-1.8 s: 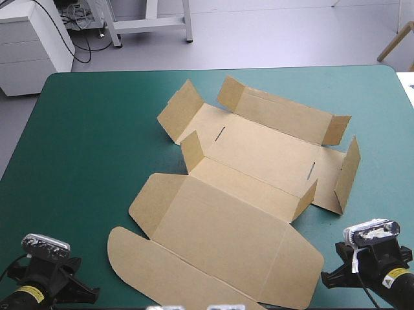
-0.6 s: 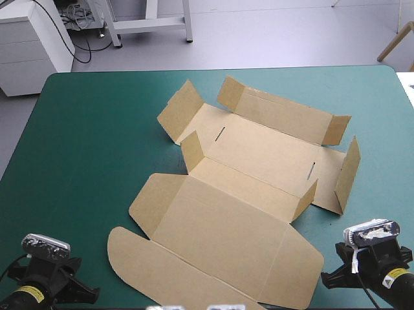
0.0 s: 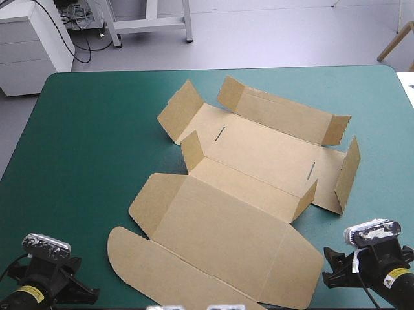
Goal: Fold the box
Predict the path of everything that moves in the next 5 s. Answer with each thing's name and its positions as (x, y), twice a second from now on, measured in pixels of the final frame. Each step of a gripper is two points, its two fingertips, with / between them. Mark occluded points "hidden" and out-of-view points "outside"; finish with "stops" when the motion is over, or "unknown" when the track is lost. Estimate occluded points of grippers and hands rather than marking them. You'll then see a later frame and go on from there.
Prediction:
brown cardboard box: (239, 198) (239, 198) (239, 198) (239, 198) (239, 198) (238, 198) (238, 198) (237, 198) (234, 192) (218, 190) (198, 195)
right gripper: (325, 249)/(364, 238) (324, 244)/(366, 233) (322, 219)/(359, 211) (303, 197)/(335, 192) (289, 196)/(321, 200) (291, 194)/(316, 198) (296, 190)/(312, 193) (301, 187)/(308, 188) (285, 155)/(289, 154) (248, 137)/(251, 134) (210, 138)/(211, 134)

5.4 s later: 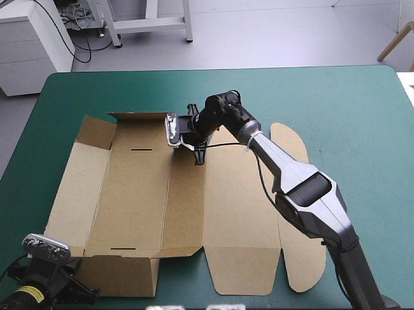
brown cardboard box: (186, 204) (185, 208) (185, 212) stops
left gripper: (67, 257)/(79, 260) (63, 255)/(73, 257) (58, 253)/(67, 254) (57, 253)/(66, 254) (57, 253)/(66, 254) (57, 253)/(66, 254) (57, 253)/(66, 254) (72, 246)/(80, 249) (61, 211)/(69, 213) (34, 161)/(42, 164) outside
right gripper: (190, 145)/(190, 141) (188, 148)/(188, 144) (186, 151)/(186, 147) (184, 155)/(185, 147) (239, 123)/(251, 110) (315, 121)/(336, 107) (372, 217)/(386, 210) (358, 240)/(369, 235) (356, 243)/(366, 238) stops

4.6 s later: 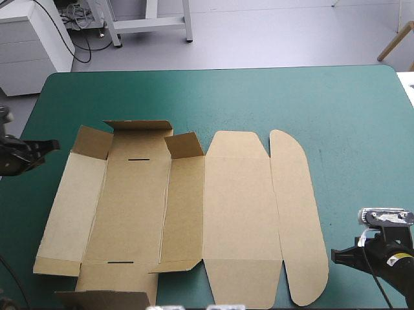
brown cardboard box: (184, 214) (184, 214) (184, 214) (184, 214) (184, 214) (184, 214) (186, 214) (189, 214) (191, 214) stops
left gripper: (31, 156)/(39, 159) outside outside (23, 201)/(27, 214) (52, 219)/(45, 224) (58, 220)/(50, 225) (61, 219)/(55, 224) (64, 218)/(60, 222) (68, 217)/(65, 220) (74, 216)/(65, 225) (75, 208)/(54, 219)

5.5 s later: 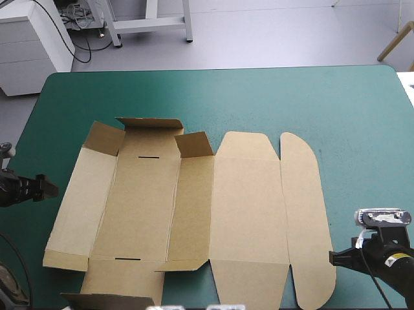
brown cardboard box: (193, 214) (193, 214) (193, 214) (193, 214) (193, 214) (195, 212) (198, 203) (214, 201) (233, 212) (245, 215) (244, 216)
left gripper: (58, 192)/(34, 203) (74, 208)/(52, 221) (88, 222)/(68, 235) (93, 220)/(75, 233) (99, 219)/(81, 232) (90, 216)/(86, 220) (101, 181)/(96, 182) (147, 137)/(144, 133) (197, 137)/(197, 132) (218, 145)/(218, 139) (215, 153)/(215, 147)

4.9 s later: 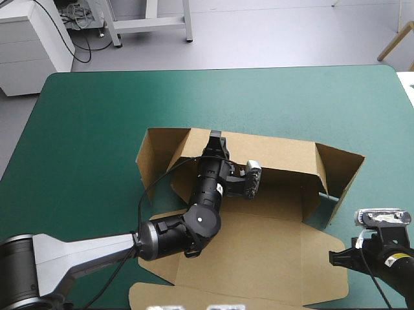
brown cardboard box: (246, 216) (238, 216) (237, 216) (237, 216) (237, 216) (237, 216) (237, 216) (235, 217) (233, 217) (232, 217) (230, 216)
left gripper: (217, 153)/(217, 147) (208, 154)/(208, 148) (208, 154)/(208, 148) (208, 154)/(208, 148) (208, 154)/(208, 148) (208, 154)/(208, 148) (207, 154)/(207, 148) (207, 154)/(207, 148) (207, 154)/(207, 148) (207, 154)/(207, 148) (204, 153)/(204, 147)
right gripper: (353, 243)/(363, 238) (352, 243)/(363, 238) (347, 241)/(367, 237) (336, 241)/(376, 236) (338, 204)/(376, 201) (339, 148)/(370, 146) (325, 137)/(351, 139) (312, 162)/(334, 162) (295, 202)/(311, 186) (285, 190)/(302, 176) (282, 180)/(301, 171)

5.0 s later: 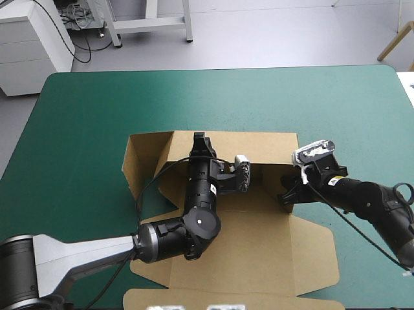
left gripper: (204, 153)/(204, 147) (201, 152)/(201, 146) (202, 152)/(202, 146) (204, 157)/(205, 142) (205, 160)/(210, 135) (192, 149)/(209, 131) (179, 137)/(208, 127) (137, 137)/(166, 132) (74, 146)/(95, 142) (29, 150)/(43, 149) (56, 138)/(70, 138)
right gripper: (282, 180)/(301, 170) (283, 180)/(296, 172) (284, 174)/(292, 169) (284, 169)/(291, 165) (285, 166)/(291, 163) (286, 164)/(293, 162) (288, 163)/(294, 161) (289, 155)/(298, 152) (289, 142)/(303, 138) (288, 134)/(307, 130) (284, 147)/(306, 145)

